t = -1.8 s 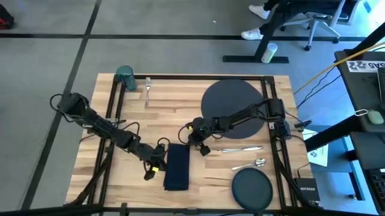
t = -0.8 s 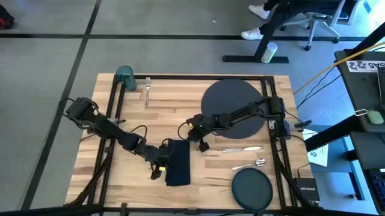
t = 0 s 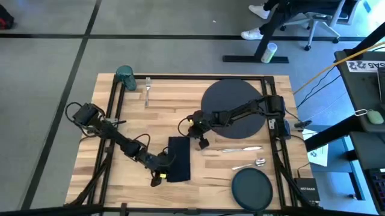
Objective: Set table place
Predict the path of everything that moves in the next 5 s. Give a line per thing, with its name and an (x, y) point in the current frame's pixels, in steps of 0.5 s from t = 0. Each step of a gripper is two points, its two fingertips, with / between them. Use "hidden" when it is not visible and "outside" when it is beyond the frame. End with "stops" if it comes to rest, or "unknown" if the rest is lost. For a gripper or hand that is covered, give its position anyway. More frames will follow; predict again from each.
right gripper: (188, 137)/(187, 135) (189, 136)/(188, 134) (190, 135)/(189, 133) (192, 138)/(190, 134) (192, 139)/(191, 134) (192, 145)/(191, 141) (191, 153)/(191, 147) (189, 156)/(191, 150) (188, 158)/(191, 151) (188, 159)/(190, 152) (189, 160)/(191, 154)

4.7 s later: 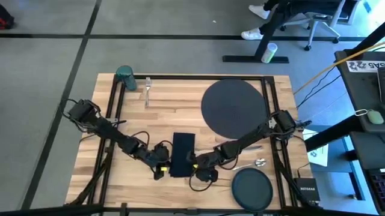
left gripper: (171, 166)/(171, 163) (173, 169)/(173, 167) (171, 175)/(171, 173) (172, 170)/(172, 168) (173, 168)/(173, 165) (174, 168)/(174, 165) (176, 169)/(177, 166) (178, 170)/(179, 166) (177, 172)/(179, 168) (181, 172)/(183, 168) (184, 173)/(187, 169)
right gripper: (188, 159)/(190, 153) (189, 161)/(192, 155) (189, 161)/(192, 155) (189, 161)/(192, 155) (188, 162)/(190, 156) (185, 156)/(187, 149) (184, 145)/(184, 138) (184, 142)/(184, 138) stops

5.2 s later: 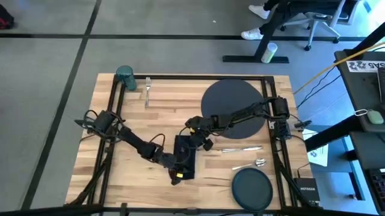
dark blue folded napkin: (183, 157) (183, 157) (183, 157) (183, 157) (183, 157) (183, 157) (180, 156) (170, 155) (155, 151) (152, 151) (151, 151)
left gripper: (186, 173)/(188, 169) (185, 174)/(188, 170) (183, 177)/(186, 172) (181, 175)/(184, 170) (180, 165)/(183, 160) (183, 163)/(185, 158) (180, 161)/(182, 157) (171, 160)/(174, 156) (157, 157)/(160, 153) (153, 159)/(155, 155) (150, 167)/(152, 162)
right gripper: (186, 142)/(186, 138) (186, 142)/(186, 138) (186, 142)/(186, 138) (186, 142)/(186, 138) (188, 142)/(188, 138) (195, 138)/(194, 134) (200, 136)/(199, 133) (202, 135)/(201, 132) stops

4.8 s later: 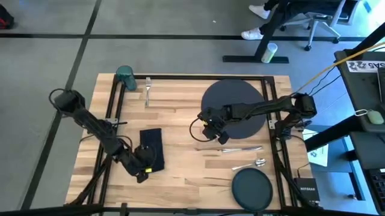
silver fork: (147, 92) (147, 92) (147, 92) (147, 92) (147, 92) (147, 92) (148, 92) (149, 92) (150, 94) (149, 114) (149, 136)
left gripper: (152, 165)/(154, 161) (147, 169)/(149, 165) (146, 160)/(148, 156) (150, 129)/(151, 122) (147, 107)/(154, 106) (145, 100)/(155, 100) (145, 98)/(153, 98) (147, 96)/(151, 97) (147, 98)/(150, 99) (147, 117)/(150, 117) (146, 140)/(149, 140)

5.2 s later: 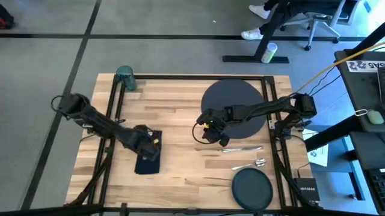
left gripper: (146, 148)/(149, 149) (146, 153)/(149, 154) (146, 156)/(149, 156) (147, 156)/(150, 157) (146, 156)/(152, 157) (145, 154)/(153, 156) (149, 148)/(156, 149) (158, 139)/(164, 137) (168, 132)/(171, 128) (180, 125)/(180, 122) (178, 118)/(178, 116)
right gripper: (203, 138)/(203, 135) (203, 138)/(203, 135) (203, 138)/(203, 135) (203, 138)/(203, 135) (203, 138)/(203, 135) (203, 138)/(203, 135) (204, 137)/(203, 134) (207, 132)/(206, 128) (214, 134)/(213, 127) (224, 146)/(221, 132) (225, 149)/(221, 134)

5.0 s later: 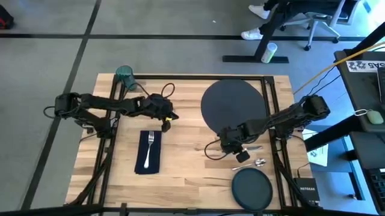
silver table knife: (242, 149) (242, 149) hidden hidden hidden hidden hidden hidden hidden (232, 140) (232, 141)
right gripper: (225, 149)/(221, 134) (225, 151)/(221, 136) (225, 148)/(222, 138) stops

